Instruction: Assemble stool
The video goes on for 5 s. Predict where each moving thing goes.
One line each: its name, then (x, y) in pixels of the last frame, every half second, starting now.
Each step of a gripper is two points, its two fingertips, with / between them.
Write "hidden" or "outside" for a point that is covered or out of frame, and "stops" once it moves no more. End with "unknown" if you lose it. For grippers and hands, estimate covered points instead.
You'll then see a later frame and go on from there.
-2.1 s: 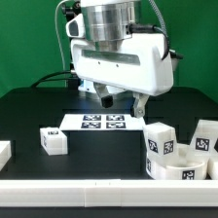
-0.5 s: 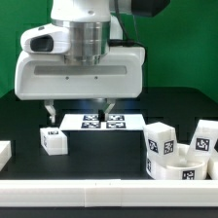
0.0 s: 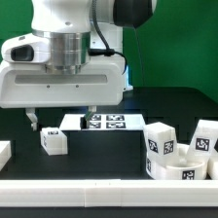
white stool leg: (53, 140) (53, 140) (53, 140) (53, 140) (53, 140) hidden hidden hidden (81, 109) (86, 105) (98, 108)
gripper: (41, 130)/(79, 128) (37, 130)/(74, 133) (39, 131)/(74, 132) (45, 134)/(79, 134) (39, 136)/(74, 134) (42, 145)/(75, 143) (50, 144)/(67, 144) (53, 138)/(70, 137) (76, 105)/(94, 108) (74, 108)/(93, 111) (94, 100)/(113, 103)

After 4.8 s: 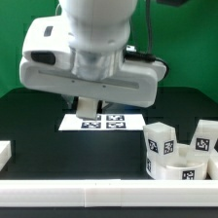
white stool leg: (88, 108) (112, 109) (125, 112) (139, 112) (160, 105) (163, 106) (177, 103) (177, 107) (176, 113) (176, 116) (177, 117)
gripper: (79, 106)/(98, 109) (101, 101)/(120, 103) (114, 99)/(134, 100) (124, 98)/(144, 98) (151, 91)/(171, 91) (155, 93)/(174, 94) (172, 88)/(189, 89) (174, 90)/(190, 92) (173, 95)/(189, 97) (170, 102)/(186, 104) (171, 103)/(187, 105)

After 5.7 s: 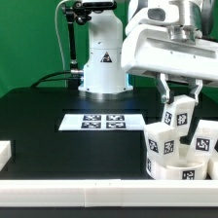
white stool leg: (177, 119) (176, 119) (174, 119) (173, 122) (173, 123) stops
gripper: (172, 103)/(188, 105) (172, 100)/(188, 102) (170, 101)/(186, 104) (166, 108)/(182, 111) (167, 110)/(183, 112) (161, 105)/(193, 109) (165, 89)/(198, 92) (165, 91)/(198, 94) (166, 94)/(198, 94) (163, 98)/(191, 96) (161, 104)/(176, 100)

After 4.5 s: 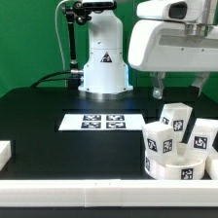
white stool leg: (174, 125) (174, 125) (174, 125) (174, 125) (174, 125) (173, 125) (173, 125) (172, 126) (169, 127) (166, 128) (164, 129)
round white stool seat with two legs: (176, 154) (176, 154) (176, 154) (176, 154) (176, 154) (176, 154) (176, 154) (173, 155) (161, 153) (149, 151) (148, 152)
gripper: (163, 98)/(191, 96) (161, 104)/(176, 100) (173, 107)/(167, 99) (176, 109)/(161, 100) (174, 115)/(162, 107) (170, 113)/(163, 108) (168, 113)/(162, 108) (160, 113)/(165, 111) (158, 111)/(172, 113) (157, 110)/(175, 114) (151, 109)/(178, 115)

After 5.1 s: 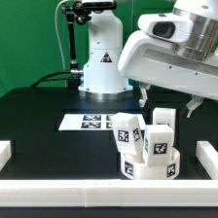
white stool leg: (163, 129) (165, 129) (165, 129) (165, 129) (163, 129) (162, 128) (164, 128) (167, 127) (171, 127) (174, 127) (178, 126)
round white stool seat with two legs: (148, 153) (148, 153) (148, 153) (148, 153) (146, 153) (145, 152) (146, 150) (148, 147) (153, 147) (157, 147) (162, 147)
gripper: (148, 108)/(180, 115) (148, 108)/(183, 116) (156, 111)/(194, 114) (150, 114)/(188, 117) (152, 116)/(178, 119) (155, 116)/(175, 119) (163, 116)/(179, 120) (170, 116)/(181, 120) (175, 116)/(180, 120) (181, 116)/(181, 120) (187, 115)/(183, 120)

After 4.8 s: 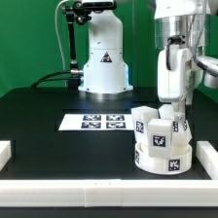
white stool leg: (176, 126) (181, 126) (186, 125) stops
round white stool seat with two legs: (160, 147) (165, 147) (170, 147) stops
gripper: (185, 115)/(182, 120) (190, 115)/(185, 120) (194, 114)/(187, 120) (204, 97)/(196, 105) (195, 100)/(201, 108) (186, 100)/(212, 104) (180, 101)/(216, 102) (175, 103)/(214, 101) (181, 106)/(211, 101) (180, 112)/(204, 106) (183, 115)/(198, 112)

